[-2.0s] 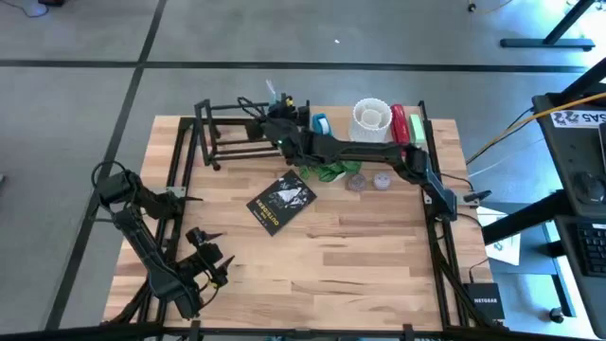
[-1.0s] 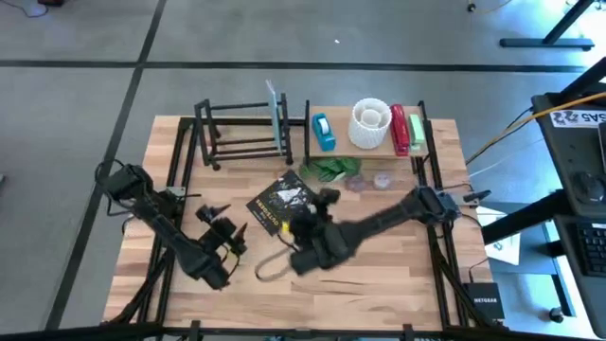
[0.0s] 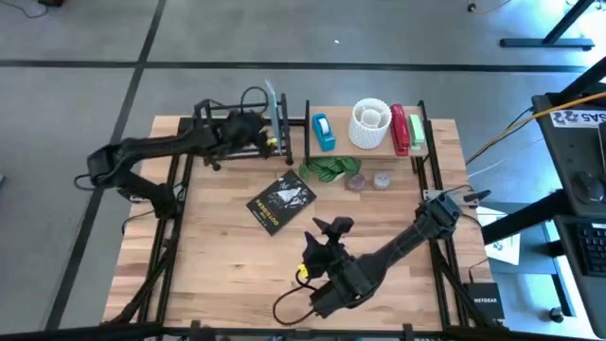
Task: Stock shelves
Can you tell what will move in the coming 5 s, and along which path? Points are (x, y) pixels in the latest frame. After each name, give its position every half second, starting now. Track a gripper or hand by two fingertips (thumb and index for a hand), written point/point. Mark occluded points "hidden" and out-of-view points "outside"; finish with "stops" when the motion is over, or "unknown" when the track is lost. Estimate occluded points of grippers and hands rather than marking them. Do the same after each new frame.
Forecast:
light blue notebook: (275, 116) (276, 115) (274, 115) (269, 114) (262, 116) (248, 123) stops
left gripper: (270, 120)/(273, 144) (275, 121)/(277, 136) (274, 121)/(277, 135) (270, 120)/(273, 131) (266, 120)/(269, 128) (261, 123)/(264, 131) (258, 115)/(261, 118) (262, 116)/(266, 120) (264, 119)/(267, 124) (265, 123)/(268, 127) (266, 124)/(269, 128)
human hand: outside outside outside outside outside outside (189, 327)/(187, 317) (196, 315)/(188, 304) (199, 318)/(191, 307) (202, 321)/(194, 310) outside

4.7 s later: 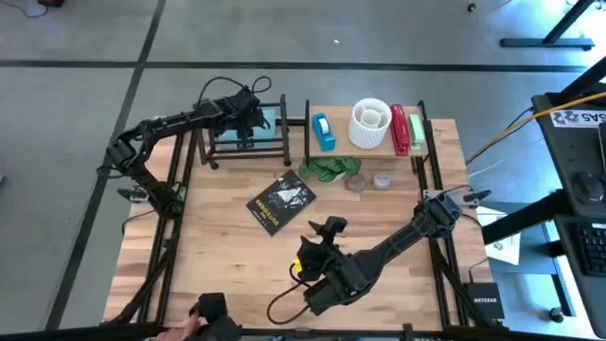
light blue notebook: (246, 126) (247, 127) (247, 127) (248, 129) (248, 132) (250, 133) (251, 137) stops
black metal book rack: (242, 132) (242, 131) (242, 130) (241, 131) (242, 133) (243, 133) (243, 140) stops
left gripper: (266, 124)/(269, 129) (266, 123)/(269, 128) (265, 123)/(269, 127) (266, 124)/(270, 128) (269, 129)/(274, 132) (269, 129)/(275, 131) (267, 132)/(272, 135) (267, 138)/(272, 141) (268, 144)/(272, 149) (268, 150)/(273, 156) (262, 157)/(266, 162)

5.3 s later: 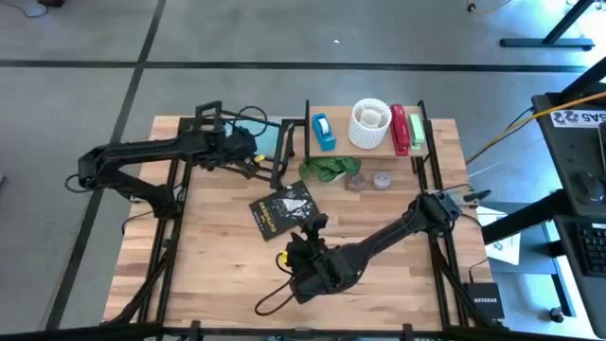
black paperback book: (284, 210) (284, 210) (284, 210) (284, 210) (285, 216) (287, 237) (293, 254) (297, 262) stops
black metal book rack: (244, 144) (244, 144) (244, 144) (245, 144) (247, 149) (246, 170) (249, 187) (253, 195) (255, 200) (256, 205) (257, 206)
left gripper: (257, 160)/(260, 166) (232, 159)/(236, 166) (219, 140)/(218, 154) (217, 129)/(211, 147) (219, 131)/(212, 146) (213, 152)/(209, 157) (210, 173)/(207, 178) (208, 184)/(204, 190) (205, 188)/(199, 196) (201, 192)/(194, 202) (213, 163)/(207, 176)
right gripper: (291, 232)/(300, 222) (293, 231)/(301, 224) (292, 232)/(300, 227) (292, 239)/(299, 232) (294, 248)/(301, 240) (303, 255)/(311, 245) (309, 256)/(318, 246) (310, 237)/(319, 229) (307, 207)/(315, 201) (304, 177)/(311, 173) (308, 195)/(313, 185)

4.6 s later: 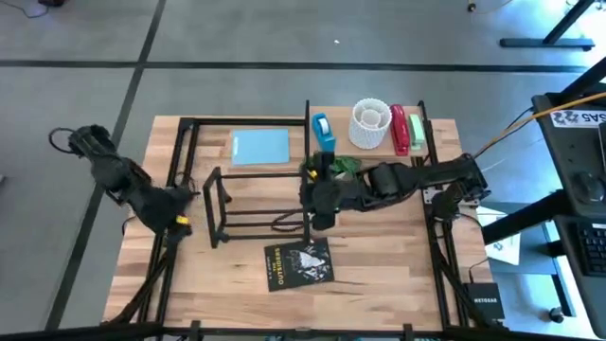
light blue notebook: (259, 147) (259, 147) (259, 147) (259, 147) (259, 147) (263, 164) (266, 177) (266, 190) (265, 214) stops
left gripper: (201, 192)/(193, 203) (216, 156)/(211, 170) (232, 119)/(228, 136) (285, 113)/(278, 117) (293, 129)/(288, 132) (291, 139)/(286, 143) (289, 146)/(284, 150) (287, 145)/(282, 148) (284, 140)/(280, 144) (247, 161)/(243, 169) (218, 182)/(214, 191)
right gripper: (303, 170)/(311, 168) (309, 201)/(314, 189) (314, 231)/(317, 211) (319, 242)/(324, 221) (327, 261)/(333, 243) (331, 263)/(336, 246) (333, 264)/(337, 247) (333, 263)/(336, 245) (332, 260)/(337, 243) (316, 236)/(323, 218) (301, 210)/(312, 191)

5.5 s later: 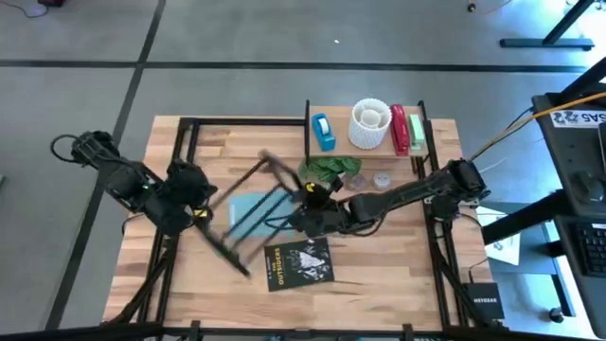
black metal book rack: (254, 211) (249, 203) (248, 154) (251, 131) (252, 130) (253, 134) (250, 136) (247, 136) (247, 136) (251, 130) (251, 130)
left gripper: (216, 189)/(207, 205) (220, 179)/(207, 209) (224, 167)/(210, 200) (234, 168)/(222, 202) (236, 170)/(226, 204) (236, 173)/(228, 204) (235, 175)/(230, 202) (226, 171)/(237, 188) (234, 161)/(244, 170) (237, 149)/(248, 156) (254, 200)/(261, 206)
right gripper: (293, 191)/(299, 184) (289, 182)/(294, 177) (295, 138)/(300, 135) (296, 124)/(302, 121) (294, 125)/(300, 122) (292, 127)/(298, 124) (289, 127)/(297, 122) (287, 120)/(303, 105) (305, 138)/(322, 123) (297, 214)/(307, 191) (302, 242)/(312, 224)

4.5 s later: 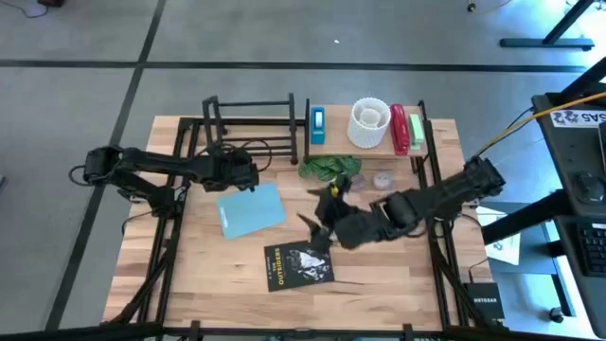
black paperback book: (299, 264) (299, 264) (299, 264) (305, 274) (313, 277) (274, 230) (241, 134) (241, 105) (241, 113) (245, 135) (282, 233)
left gripper: (237, 149)/(248, 156) (254, 200)/(261, 206) (271, 250)/(275, 256) (276, 267)/(280, 271) (270, 267)/(274, 272) (243, 234)/(242, 238) (225, 208)/(223, 211) (221, 199)/(220, 202) (220, 196)/(219, 199) (219, 189)/(218, 191) (230, 212)/(229, 215)
right gripper: (297, 214)/(307, 191) (302, 242)/(312, 224) (308, 270)/(318, 257) (308, 281)/(320, 267) (309, 280)/(319, 272) (272, 232)/(278, 227) (247, 144)/(252, 139) (246, 113)/(251, 109) (246, 121)/(251, 117) (254, 144)/(259, 140) (279, 235)/(285, 230)

